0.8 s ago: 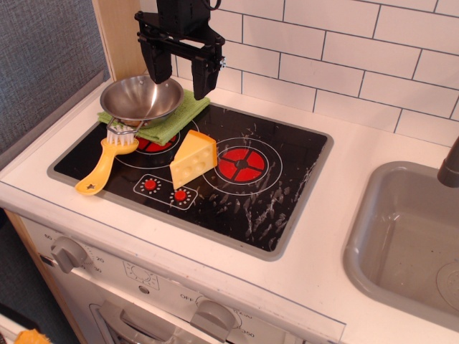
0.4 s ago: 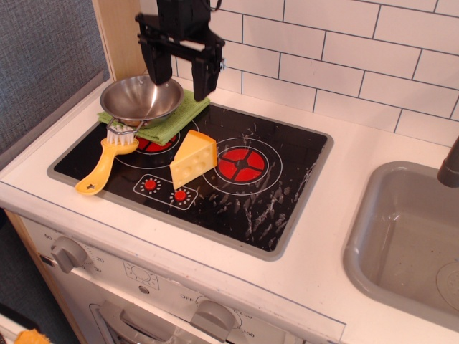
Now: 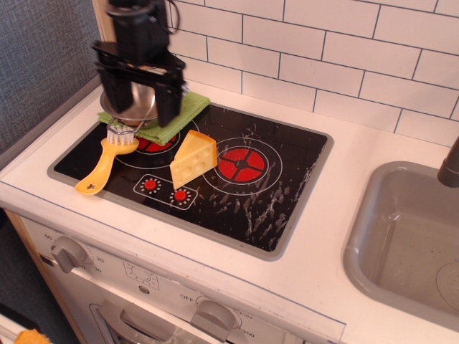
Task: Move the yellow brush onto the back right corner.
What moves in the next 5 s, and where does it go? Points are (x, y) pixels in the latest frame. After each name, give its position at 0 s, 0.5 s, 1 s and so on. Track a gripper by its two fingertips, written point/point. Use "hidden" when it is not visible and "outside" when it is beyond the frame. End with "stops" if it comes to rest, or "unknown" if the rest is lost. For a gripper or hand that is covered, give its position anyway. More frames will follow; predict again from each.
yellow brush with white bristles: (108, 160) (108, 160) (108, 160) (120, 162) (122, 162) (122, 162) (121, 162) (118, 162) (100, 157) (102, 134) (205, 115)
black robot gripper: (121, 110)/(166, 125) (83, 137)/(129, 150) (45, 163)/(92, 176) (65, 167)/(111, 180) (54, 146)/(103, 162) (76, 166)/(125, 176) (93, 178)/(136, 183) (102, 176)/(131, 180) (85, 173)/(114, 177) (85, 152)/(116, 156) (189, 133)/(216, 138)

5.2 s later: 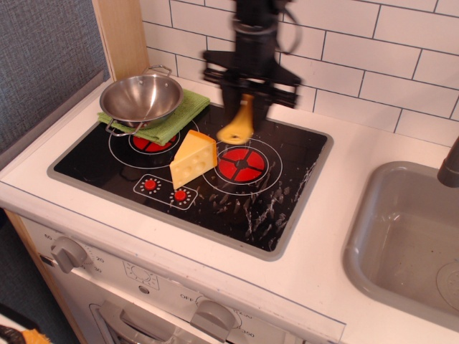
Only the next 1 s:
yellow brush with white bristles: (246, 107) (264, 129) (260, 145)
black robot gripper: (230, 126)/(256, 131) (247, 144)/(273, 152) (238, 156)/(273, 165)

